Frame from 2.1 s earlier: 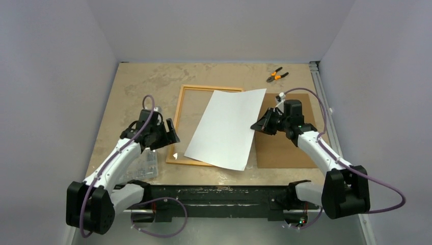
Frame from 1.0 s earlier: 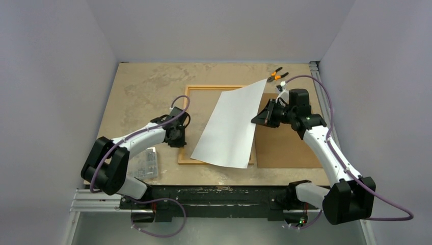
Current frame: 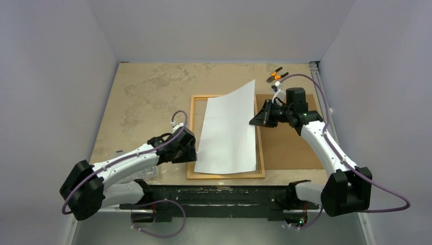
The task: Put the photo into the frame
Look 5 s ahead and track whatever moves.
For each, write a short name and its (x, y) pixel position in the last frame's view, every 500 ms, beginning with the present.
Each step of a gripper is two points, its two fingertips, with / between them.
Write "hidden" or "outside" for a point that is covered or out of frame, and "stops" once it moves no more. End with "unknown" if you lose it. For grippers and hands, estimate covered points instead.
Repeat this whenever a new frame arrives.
robot's left gripper: (185, 159)/(195, 158) (179, 152)/(193, 148) (178, 158)/(192, 153) (178, 159)/(192, 155) (178, 160)/(192, 155) (177, 161)/(191, 156) (178, 161)/(191, 156) (178, 161)/(191, 157) (183, 158)/(192, 156) (186, 154)/(192, 152) (187, 150)/(189, 149)
robot's right gripper: (250, 122)/(250, 122) (248, 121)/(248, 121) (246, 122)/(246, 122) (245, 124)/(245, 124) (244, 124)/(245, 125) (244, 124)/(249, 127) (249, 122)/(260, 125) (257, 125)/(267, 128) (253, 142)/(257, 143) (249, 141)/(253, 142) (249, 133)/(259, 135)

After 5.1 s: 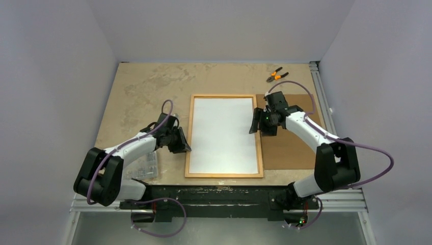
white photo sheet: (223, 135) (221, 130) (216, 124) (213, 121) stops
wooden picture frame: (224, 135) (221, 131) (216, 125) (213, 121) stops
robot's left gripper: (187, 150)/(189, 149) (185, 145)/(187, 144) (181, 140)/(182, 139) (177, 135)/(179, 134) (167, 137)/(183, 130) (164, 137)/(180, 131) (185, 147)/(199, 143) (210, 156)/(226, 156) (212, 149)/(231, 153) (205, 144)/(225, 147) (206, 143)/(225, 147)
robot's right gripper: (251, 132)/(261, 134) (251, 139)/(258, 141) (242, 128)/(249, 130) (238, 125)/(246, 127) (239, 121)/(251, 125) (248, 124)/(262, 128) (254, 132)/(268, 138) (265, 134)/(279, 142) (274, 137)/(289, 146) (272, 140)/(286, 148) (260, 142)/(275, 148)

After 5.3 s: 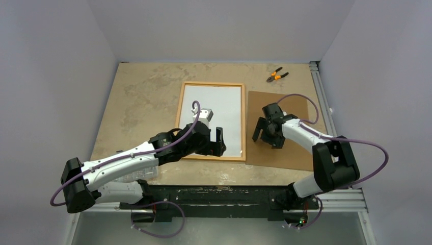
brown backing board: (279, 130) (272, 130) (270, 130) (271, 131) (277, 133) stops
clear plastic parts box: (142, 164) (142, 164) (142, 164) (142, 164) (142, 164) (142, 164) (142, 164) (134, 166) (131, 167) stops
robot's left gripper: (206, 144)/(225, 147) (206, 144)/(225, 147) (210, 147)/(229, 151) (215, 150)/(233, 154) (216, 151)/(234, 155) (225, 150)/(242, 154) (236, 156)/(253, 160) (243, 157)/(260, 159) (243, 157)/(260, 157) (240, 156)/(258, 155) (245, 153)/(262, 151)
robot's right gripper: (254, 142)/(269, 148) (244, 143)/(260, 148) (241, 143)/(256, 149) (248, 144)/(261, 153) (257, 150)/(271, 158) (261, 139)/(277, 147) (276, 137)/(289, 148) (294, 138)/(306, 152) (311, 138)/(323, 153) (309, 140)/(320, 154) (305, 140)/(315, 154)

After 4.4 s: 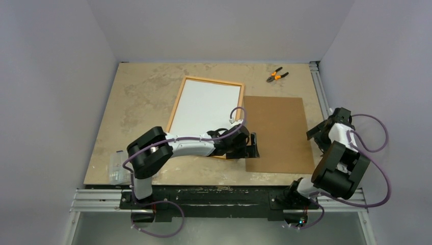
brown backing board: (277, 133) (277, 133) (278, 133) (277, 132) (275, 131) (274, 131) (274, 131) (274, 131) (273, 128) (270, 124) (259, 123)
clear plastic parts box: (128, 167) (128, 167) (128, 167) (129, 167) (131, 167) (130, 167) (129, 167) (129, 167) (129, 167) (132, 166) (138, 165)
robot's left gripper: (241, 157)/(258, 156) (244, 153)/(261, 151) (247, 152)/(264, 150) (247, 150)/(265, 149) (251, 136)/(268, 136) (242, 145)/(260, 145) (236, 147)/(255, 147) (243, 145)/(260, 144) (243, 142)/(259, 140) (243, 136)/(260, 136) (232, 136)/(250, 135)
robot's right gripper: (310, 140)/(321, 154) (305, 140)/(316, 154) (304, 139)/(314, 153) (302, 138)/(312, 151) (300, 136)/(309, 149) (308, 134)/(319, 148) (306, 138)/(317, 152) (302, 138)/(312, 151) (296, 132)/(305, 145) (295, 130)/(303, 143) (282, 130)/(290, 141)

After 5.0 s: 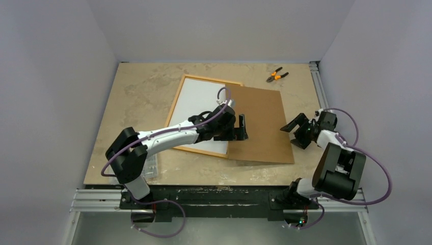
brown backing board: (257, 123) (254, 126) (253, 127) (253, 127) (253, 127) (253, 127) (254, 126) (255, 123) (252, 122) (240, 117) (227, 123)
robot's left gripper: (229, 137)/(247, 137) (207, 141)/(226, 140) (208, 144)/(224, 141) (211, 137)/(223, 132) (217, 135)/(228, 131) (223, 135)/(232, 131) (227, 132)/(233, 130) (232, 131)/(235, 129) (234, 129)/(234, 129) (221, 127)/(221, 127) (206, 129)/(206, 129)
robot's right gripper: (281, 130)/(289, 141) (279, 137)/(288, 149) (281, 139)/(291, 151) (282, 137)/(292, 149) (282, 138)/(292, 150) (279, 135)/(288, 147) (278, 134)/(287, 146) (278, 134)/(286, 145) (276, 135)/(286, 147) (278, 128)/(289, 139) (276, 125)/(286, 134)

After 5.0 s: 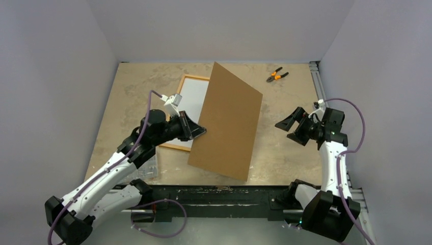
brown backing board: (227, 123) (224, 120) (225, 115) (224, 113) (226, 111) (233, 108) (236, 110) (242, 117) (260, 111) (268, 110) (259, 114)
robot's left gripper: (205, 128)/(205, 128) (199, 128)/(199, 128) (196, 126)/(196, 126) (193, 124)/(193, 124) (193, 122)/(193, 122) (201, 120)/(201, 120) (195, 128)/(202, 126) (191, 133)/(204, 129) (181, 131)/(197, 128) (187, 133)/(203, 130) (190, 133)/(206, 130)
robot's right gripper: (276, 125)/(286, 134) (270, 123)/(276, 129) (257, 122)/(259, 126) (257, 117)/(256, 118) (259, 113)/(258, 115) (259, 111)/(259, 112) (257, 113)/(257, 113) (258, 118)/(258, 118) (272, 109)/(272, 109) (282, 100)/(282, 100) (269, 107)/(269, 107)

